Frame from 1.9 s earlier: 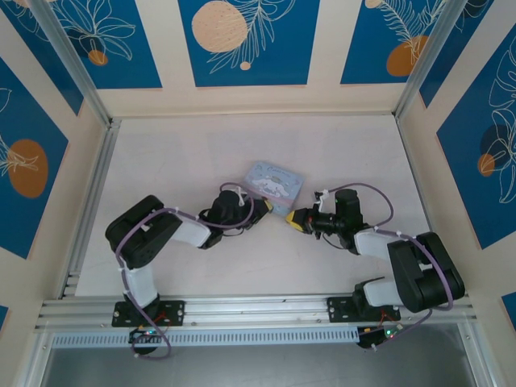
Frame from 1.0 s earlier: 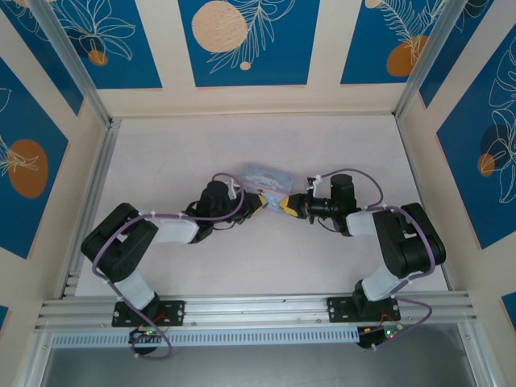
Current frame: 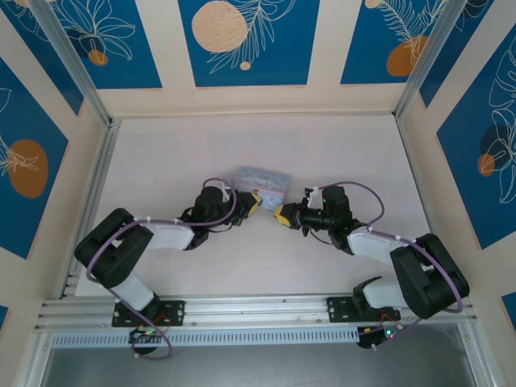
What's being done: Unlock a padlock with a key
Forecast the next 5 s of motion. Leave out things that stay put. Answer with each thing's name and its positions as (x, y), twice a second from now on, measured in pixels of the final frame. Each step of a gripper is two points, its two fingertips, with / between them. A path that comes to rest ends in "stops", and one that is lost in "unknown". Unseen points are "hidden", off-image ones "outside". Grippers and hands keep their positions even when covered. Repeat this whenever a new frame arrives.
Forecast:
robot's right gripper: (279, 209)/(279, 209) (274, 206)/(274, 206) (273, 203)/(273, 203) stops

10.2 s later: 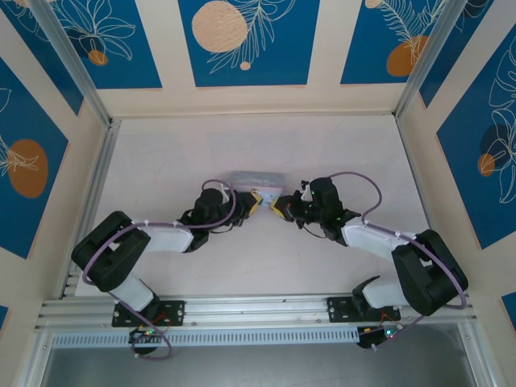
light blue cartoon tin box: (256, 189) (251, 197) (247, 200) (247, 201) (247, 201) (247, 200) (247, 198) (247, 197) (244, 194) (242, 190) (241, 188)
small blue padlock: (259, 200) (255, 203) (252, 205) (252, 206) (252, 206) (252, 206) (253, 204) (254, 203) (251, 201) (248, 198) (249, 197)
small silver keys on a ring: (264, 204) (261, 205) (258, 208) (258, 209) (259, 209) (259, 208) (259, 206) (260, 205) (257, 203) (255, 201) (255, 199)
robot's left gripper: (257, 196)/(257, 195) (252, 198)/(252, 196) (249, 200)/(249, 199) (249, 201)/(250, 200) (249, 201)/(249, 200) (249, 200)/(249, 199) (250, 198)/(250, 197) (251, 197)/(251, 196) (248, 196)/(248, 196) stops
robot's right gripper: (276, 202)/(276, 202) (281, 204)/(281, 204) (271, 210)/(271, 211) (267, 206)/(267, 207) (265, 207)/(265, 207) (265, 205)/(265, 205) (265, 203)/(265, 203) (267, 200)/(268, 200) (263, 200)/(263, 200) (259, 198)/(259, 198) (259, 195)/(259, 195)

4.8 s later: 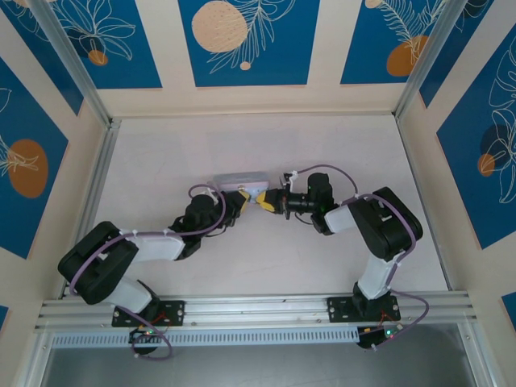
light blue cartoon tin box: (241, 189) (242, 188) (242, 186) (245, 187) (251, 189) (256, 191) (260, 191) (261, 191) (261, 190) (258, 192) (256, 194)
small blue padlock: (248, 197) (249, 196) (249, 195) (251, 198) (254, 204) (257, 210) (258, 211) (259, 210) (259, 209) (257, 214) (253, 216)
small silver keys on a ring: (255, 200) (255, 198) (254, 197) (255, 202) (258, 210) (260, 217) (262, 219) (263, 217) (263, 216) (261, 221) (256, 225)
robot's left gripper: (245, 193)/(245, 193) (247, 194)/(248, 193) (247, 191)/(248, 190) (246, 191)/(246, 191) (251, 202)/(252, 201) (255, 205)/(256, 204) (258, 206)/(258, 206) (258, 205)/(259, 205) (258, 204)/(259, 204) (257, 207)/(257, 206) (239, 223)/(249, 211)
robot's right gripper: (258, 195)/(258, 195) (259, 195)/(259, 195) (256, 190)/(256, 190) (253, 188)/(257, 195) (267, 194)/(279, 202) (270, 211)/(282, 207) (266, 215)/(275, 210) (267, 215)/(275, 210) (270, 210)/(271, 209) (264, 217)/(280, 211) (258, 220)/(275, 221)

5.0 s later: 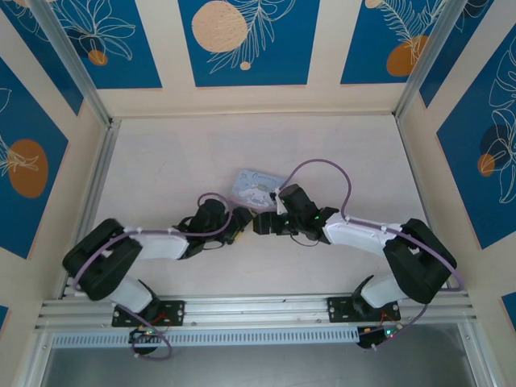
light blue cartoon tin box: (256, 194) (256, 186) stops
small blue padlock: (252, 217) (258, 211) (259, 208) (259, 207) (255, 206) (253, 206) (253, 206) (253, 206) (255, 206) (257, 206) (261, 204)
small silver keys on a ring: (256, 225) (261, 221) (263, 219) (263, 219) (253, 215) (249, 215) (248, 215) (248, 215) (250, 217) (252, 216) (257, 212)
robot's left gripper: (241, 224)/(251, 212) (220, 213)/(238, 200) (214, 187)/(237, 174) (216, 186)/(241, 178) (217, 189)/(241, 182) (218, 191)/(242, 182) (219, 191)/(243, 182) (220, 192)/(243, 182) (220, 192)/(243, 182) (221, 194)/(243, 184) (223, 195)/(244, 184)
robot's right gripper: (259, 221)/(275, 221) (270, 186)/(285, 191) (270, 208)/(279, 210) (262, 208)/(271, 210) (264, 206)/(264, 206) (265, 207)/(269, 208) (254, 204)/(264, 207) (254, 200)/(260, 202) (259, 202)/(261, 203) (264, 204)/(266, 204) (263, 200)/(264, 200)

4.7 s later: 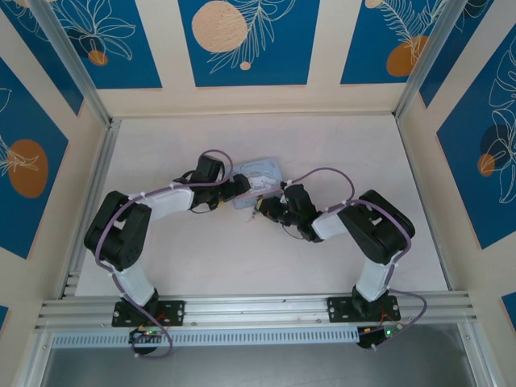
light blue cartoon tin box: (256, 183) (258, 181) (261, 180) (263, 180) (265, 180) stops
small blue padlock: (257, 206) (265, 201) (272, 197) (275, 197) (277, 198) (280, 198) (278, 199) (277, 200) (277, 200) (279, 198) (283, 193)
small silver keys on a ring: (252, 216) (261, 209) (268, 204) (270, 205) (273, 206) (275, 207) (275, 208) (276, 210) (275, 210) (277, 208) (279, 200)
robot's right gripper: (264, 202)/(265, 203) (268, 196)/(269, 196) (281, 193)/(281, 193) (284, 191)/(285, 191) (287, 191)/(288, 191) (286, 194)/(288, 196) (282, 195)/(287, 201) (279, 199)/(286, 202) (283, 203)/(283, 203) (286, 200)/(286, 200) (291, 189)/(291, 190)

